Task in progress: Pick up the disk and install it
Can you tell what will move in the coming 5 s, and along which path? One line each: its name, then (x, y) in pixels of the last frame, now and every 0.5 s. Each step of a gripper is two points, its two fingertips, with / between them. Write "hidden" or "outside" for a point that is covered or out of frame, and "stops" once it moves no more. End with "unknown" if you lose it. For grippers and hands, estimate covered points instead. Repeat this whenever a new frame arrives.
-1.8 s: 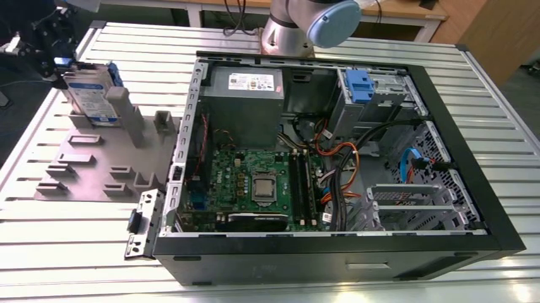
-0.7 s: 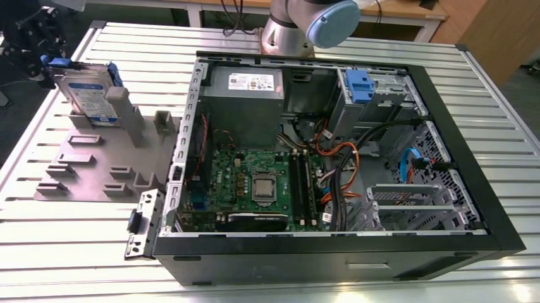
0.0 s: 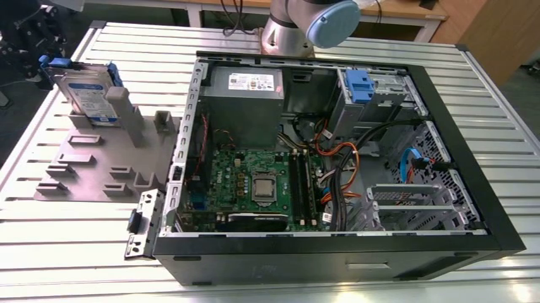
gripper: (66, 75)/(52, 90) (66, 73)/(51, 91) (64, 70)/(48, 87) (64, 70)/(48, 87) (64, 70)/(48, 87) (67, 70)/(52, 87) (70, 70)/(55, 87) (73, 72)/(58, 89) (74, 73)/(60, 90) stops

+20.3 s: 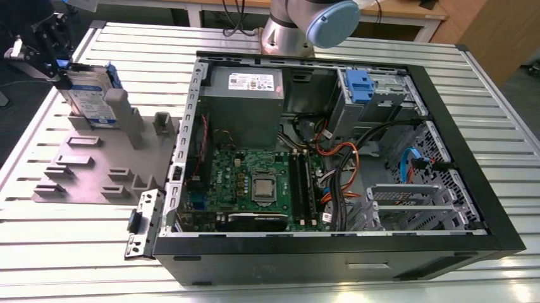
hard disk in blue caddy: (90, 94) (89, 92) (88, 90) (87, 89) (87, 88) (86, 86) (85, 84) (84, 82) (83, 80) stops
gripper: (75, 81)/(68, 90) (74, 79)/(67, 88) (73, 77)/(66, 86) (72, 76)/(65, 85) (71, 74)/(64, 84) (70, 73)/(63, 82) (69, 70)/(62, 80) (67, 67)/(60, 77) (65, 64)/(58, 74) (63, 62)/(56, 71) (62, 60)/(55, 69)

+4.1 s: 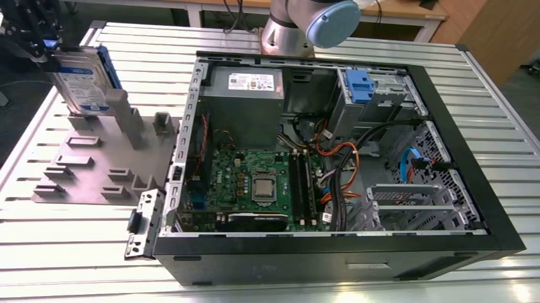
hard disk in blue caddy: (83, 79) (82, 78) (81, 76) (80, 75) (80, 73) (80, 73) (80, 72) stops
gripper: (65, 64)/(57, 73) (63, 61)/(55, 71) (63, 60)/(55, 69) (61, 58)/(54, 68) (61, 58)/(53, 67) (60, 57)/(53, 66) (60, 56)/(52, 65) (59, 54)/(51, 64) stops

